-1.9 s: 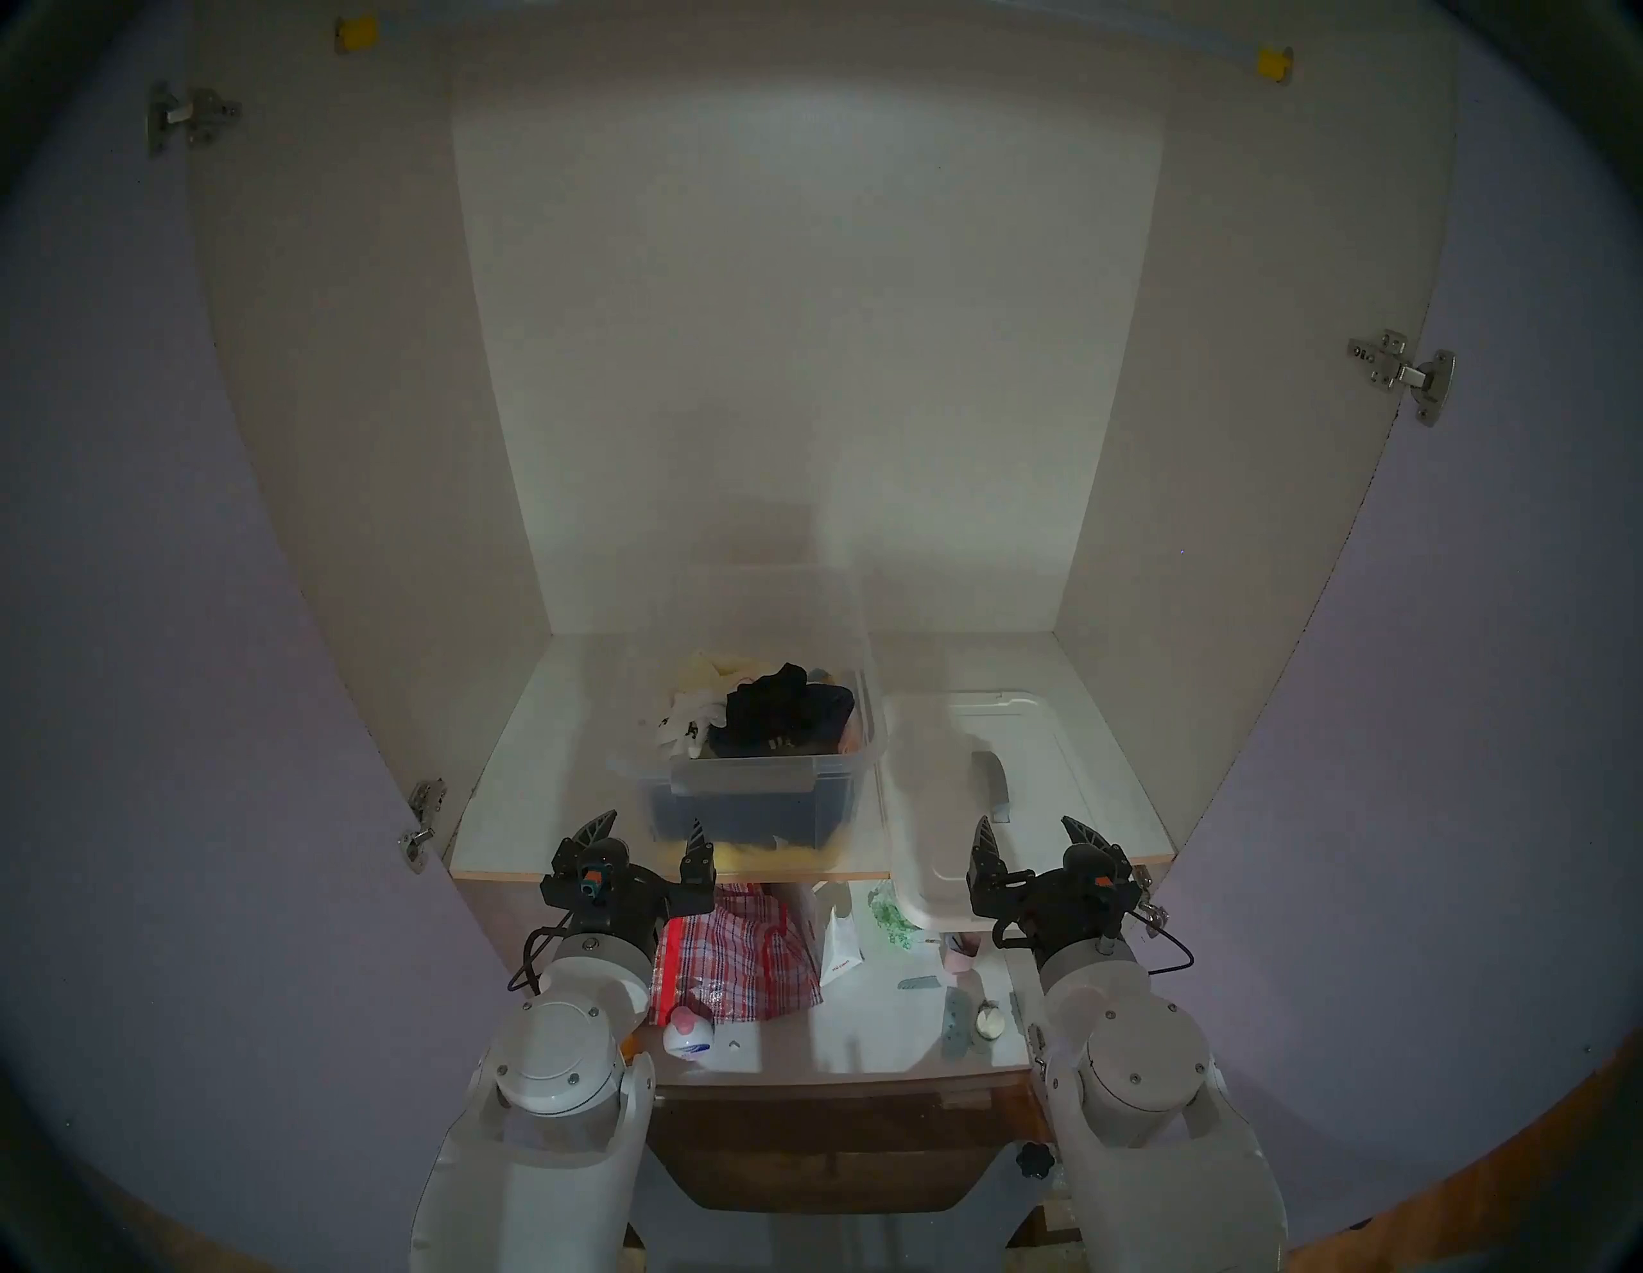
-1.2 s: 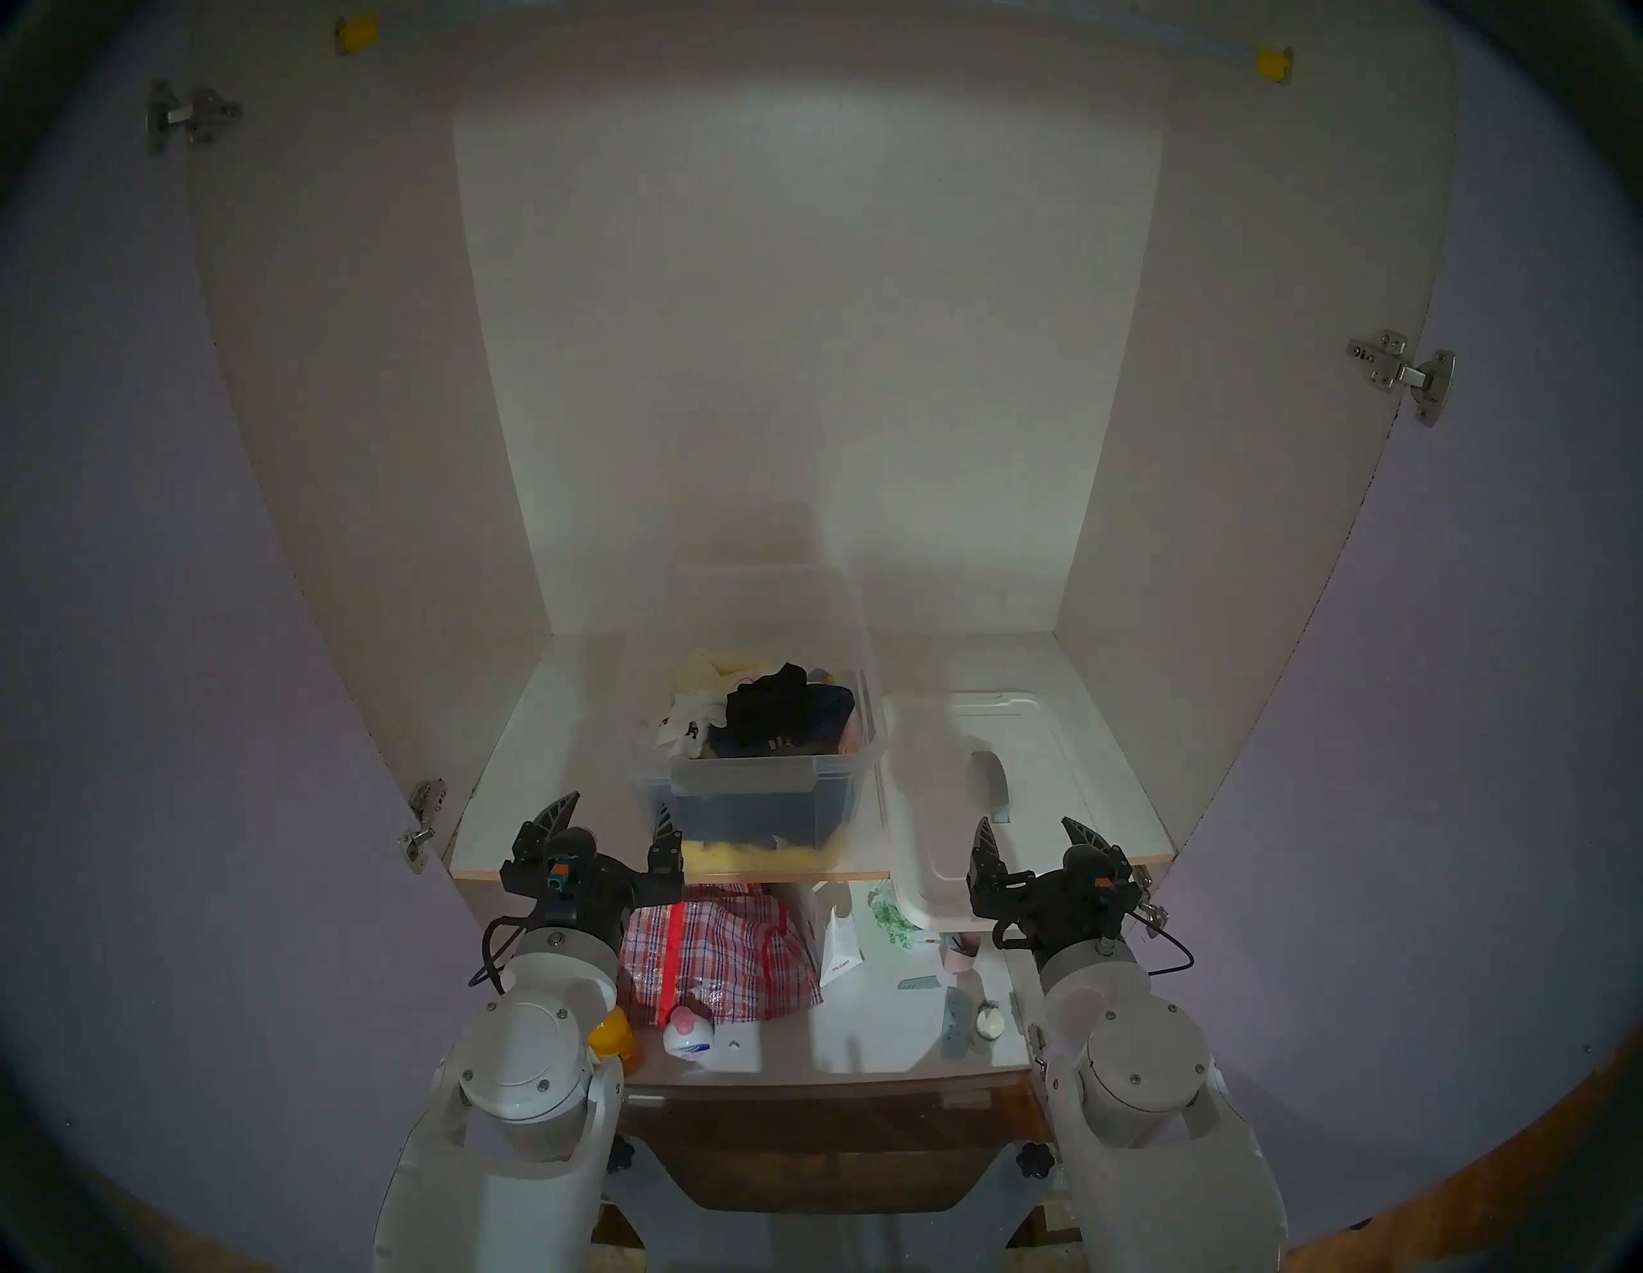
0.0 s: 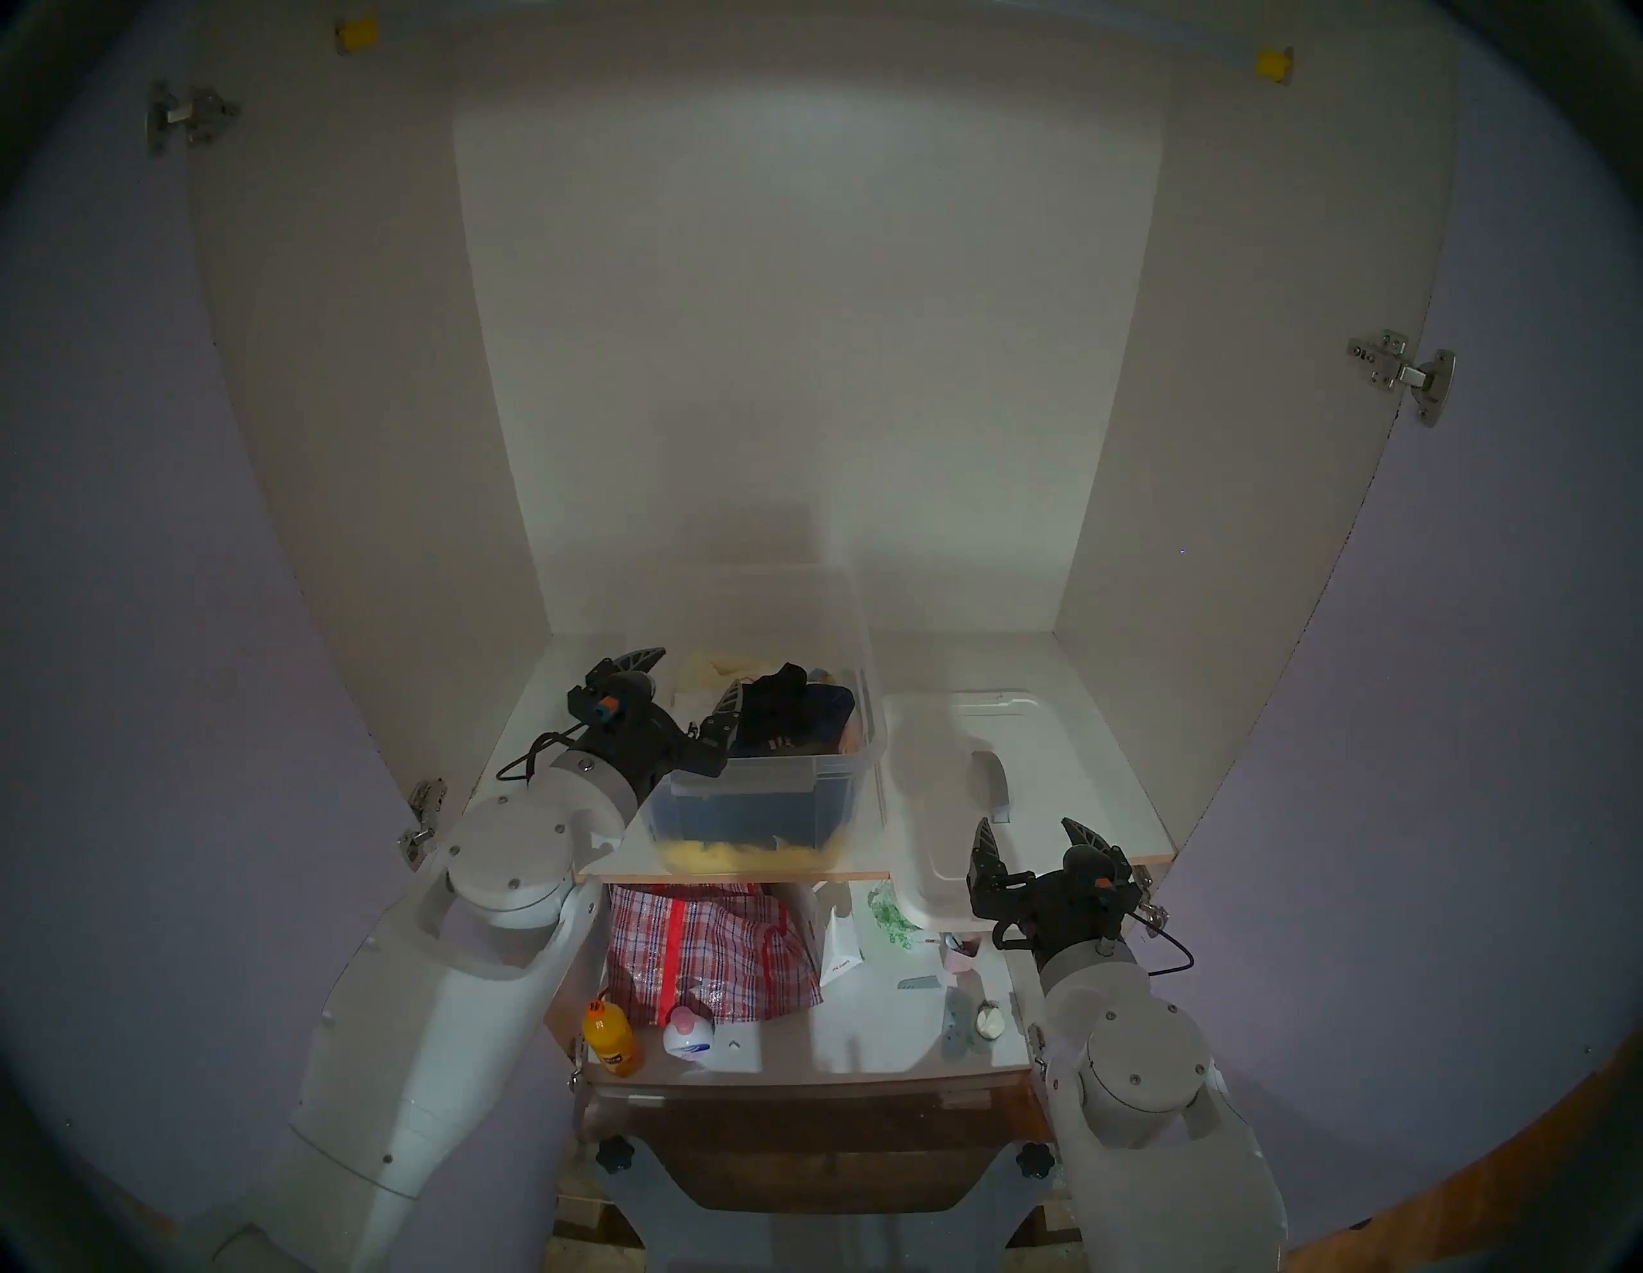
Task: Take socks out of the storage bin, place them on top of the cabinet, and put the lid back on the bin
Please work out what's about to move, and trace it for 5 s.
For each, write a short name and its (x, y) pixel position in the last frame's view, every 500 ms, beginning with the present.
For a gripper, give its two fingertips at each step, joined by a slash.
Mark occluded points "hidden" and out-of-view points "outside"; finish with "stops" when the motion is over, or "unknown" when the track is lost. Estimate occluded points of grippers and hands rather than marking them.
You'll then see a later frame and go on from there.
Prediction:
black sock: (765, 706) (765, 706) (765, 706) (765, 706) (765, 706) (765, 706) (765, 706) (767, 703) (772, 670) (753, 621) (680, 587)
robot's left gripper: (662, 654)/(733, 682) (701, 634)/(762, 671) (752, 620)/(803, 662) (765, 635)/(806, 681) (767, 623)/(801, 671) (786, 657)/(814, 708) (757, 674)/(782, 725) (751, 688)/(772, 737) (777, 655)/(779, 659) (744, 614)/(747, 619) (659, 580)/(662, 585)

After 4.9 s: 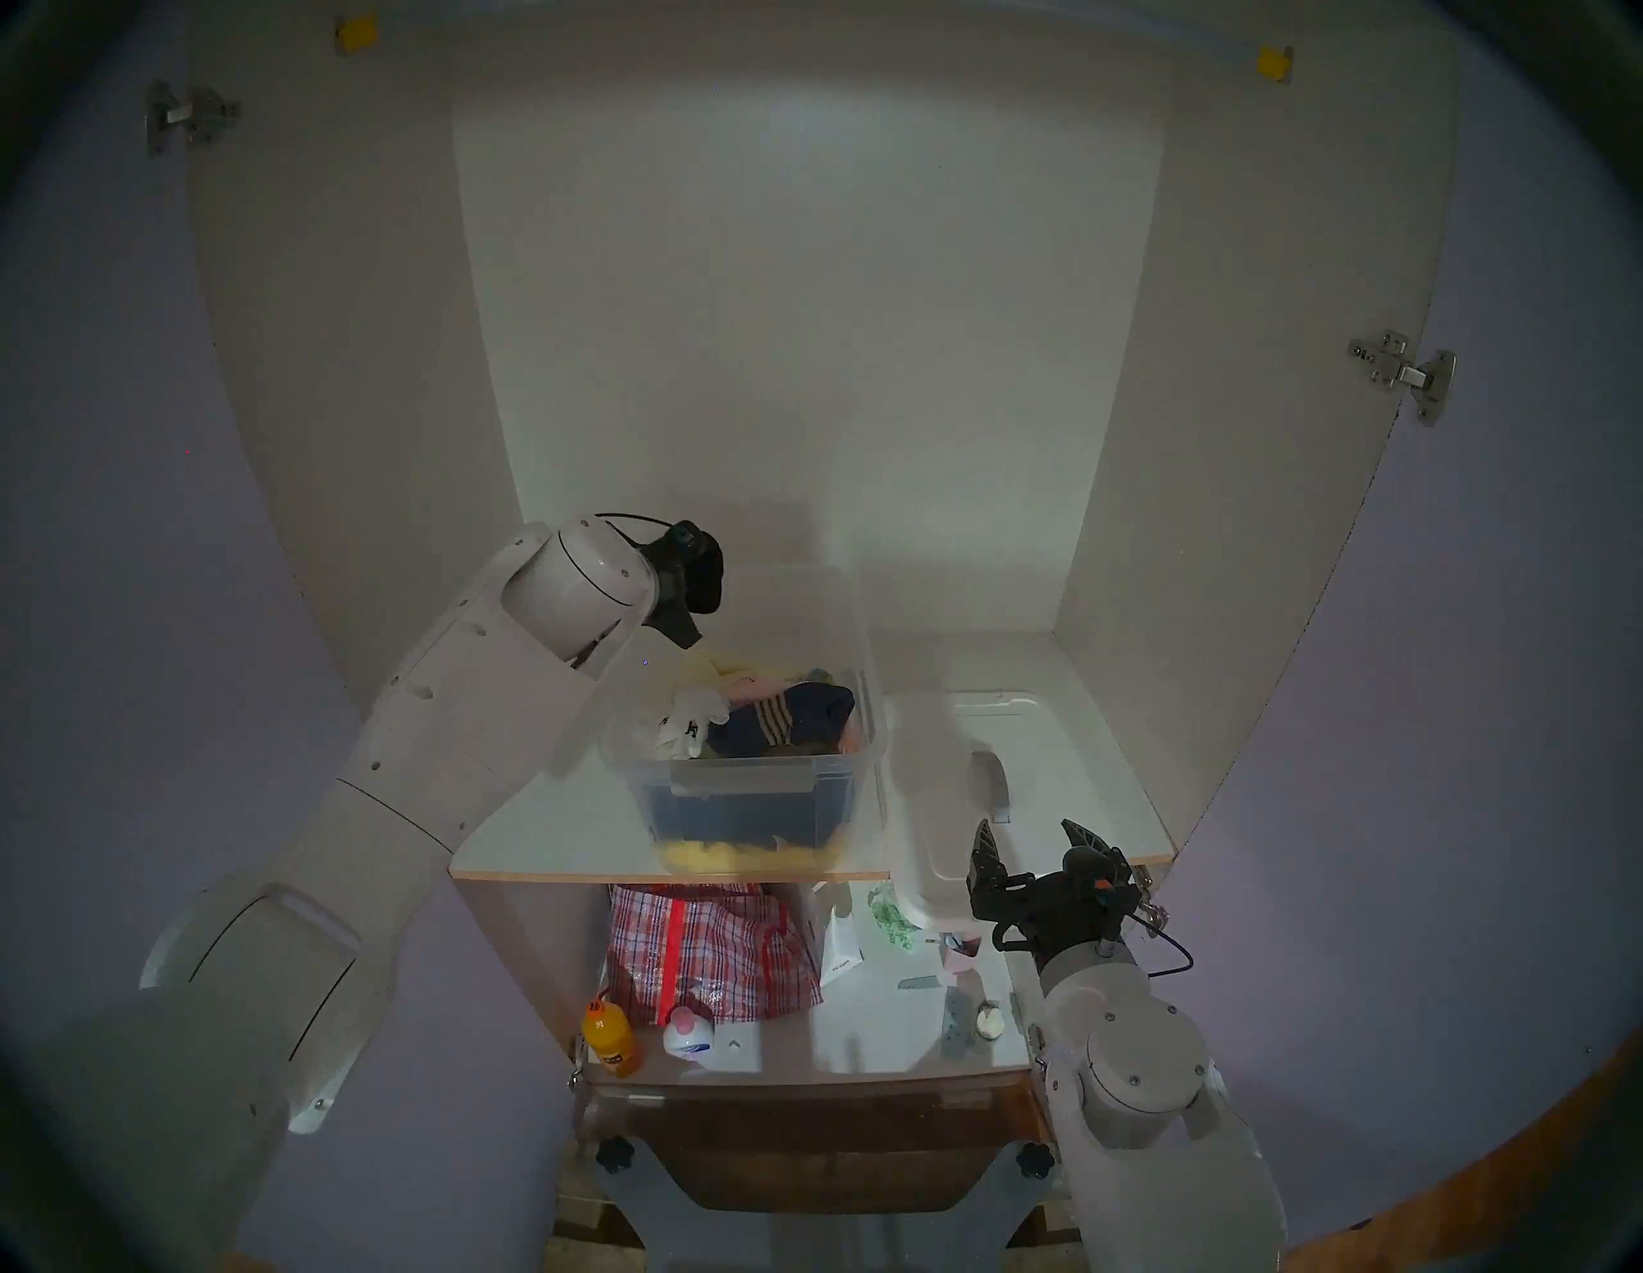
black sock: (693, 580) (627, 614) (582, 666) (565, 760) (572, 780) stops
white bin lid: (994, 801) (994, 801) (994, 801) (994, 801) (994, 801) (994, 801) (994, 801) (994, 801) (1000, 799) (1039, 774) (1051, 714)
robot's left gripper: (674, 582)/(677, 586) (614, 588)/(618, 592) (549, 660)/(553, 665) (536, 684)/(574, 731) (567, 656)/(610, 700) (567, 651)/(611, 695) (556, 660)/(603, 700) (555, 689)/(605, 721) stops
robot's right gripper: (1062, 824)/(987, 825) (1062, 824)/(987, 825) (1062, 824)/(987, 825) (1062, 824)/(987, 825) (1059, 795)/(987, 799) (1076, 787)/(1008, 789) (1058, 799)/(998, 806) (1036, 769)/(980, 776) (1014, 796)/(984, 798) (1049, 763)/(1041, 763) (1069, 709)/(1061, 707)

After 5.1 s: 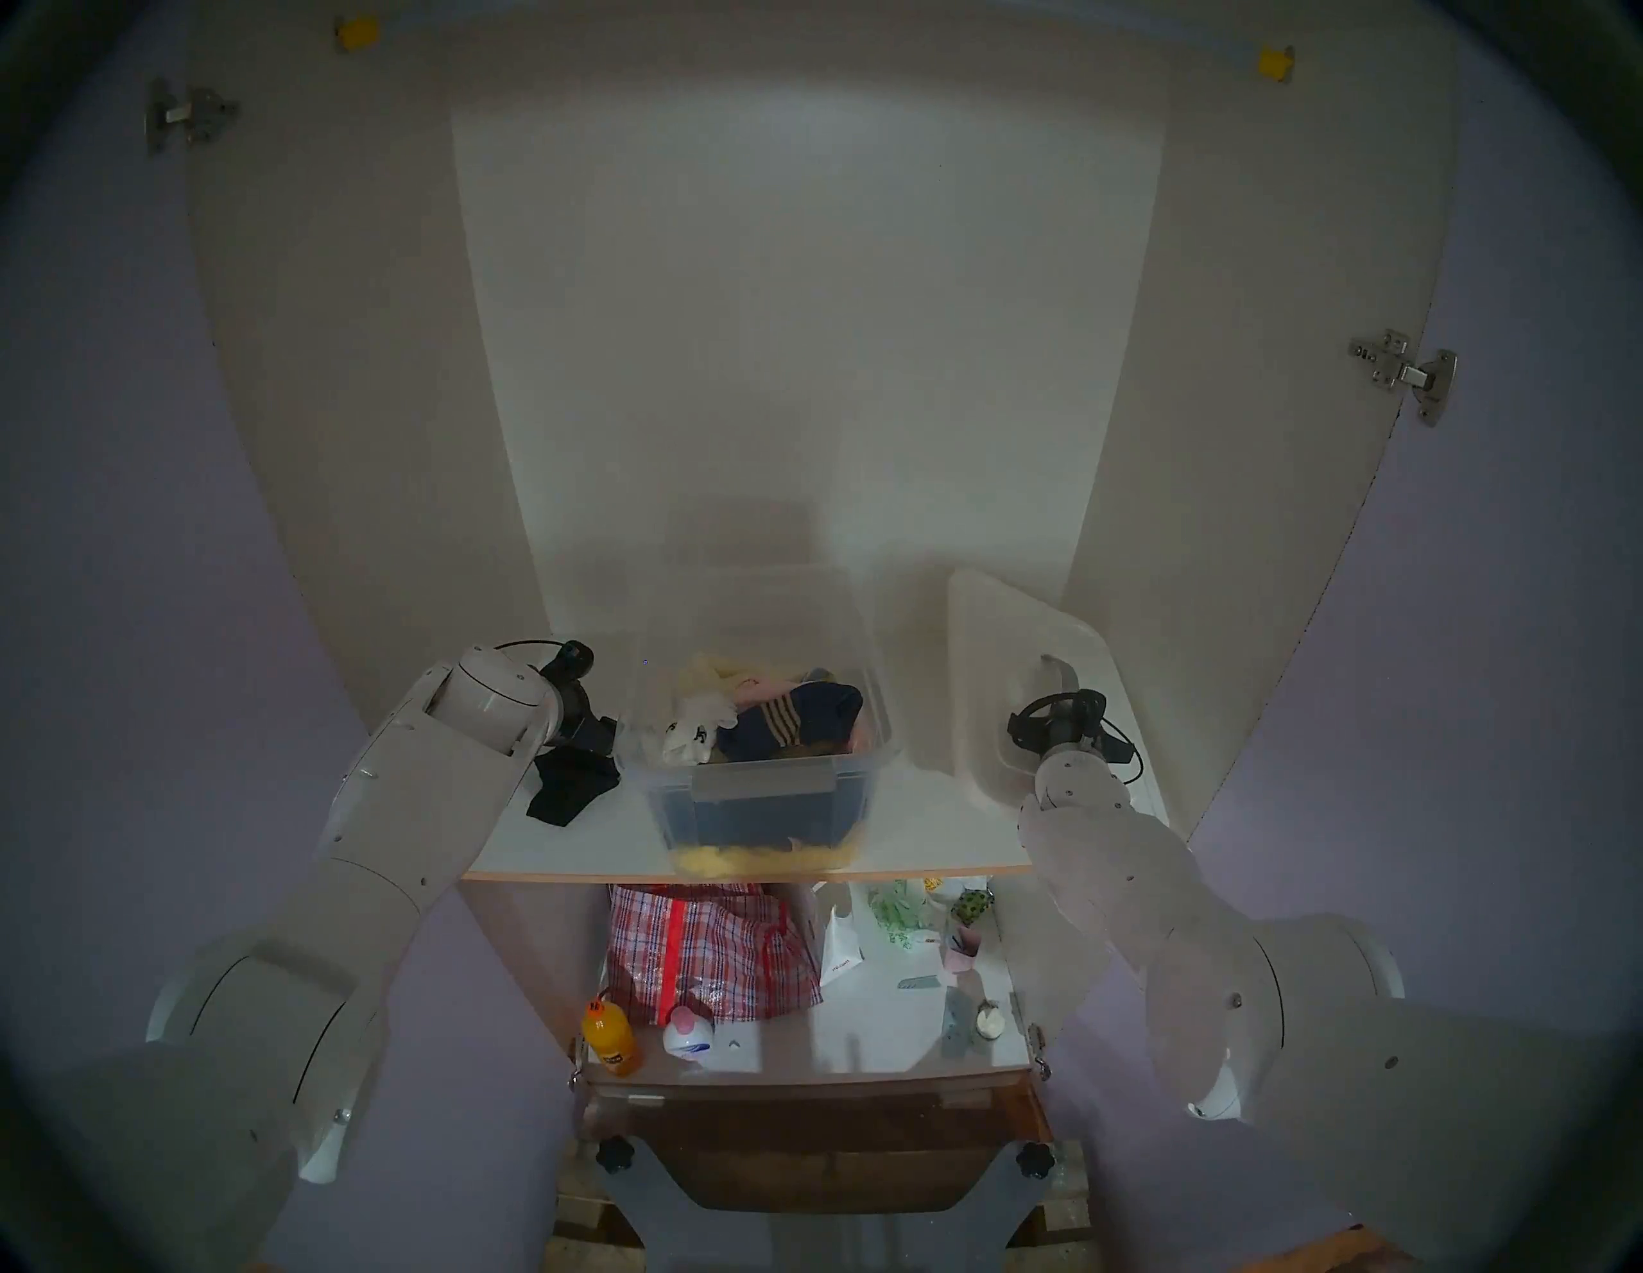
white bin lid: (1053, 701) (1036, 627) (1013, 583) (910, 624) (814, 654) (777, 653) (767, 654) (757, 663) stops
robot's right gripper: (1073, 698)/(1065, 696) (1076, 615)/(1068, 613) (1026, 561)/(1018, 561) (945, 607)/(937, 607) (828, 622)/(820, 623) (794, 626)/(787, 627) (791, 626)/(783, 627) (763, 637)/(755, 637) (752, 650)/(744, 651) (803, 622)/(735, 623) (926, 587)/(852, 581)

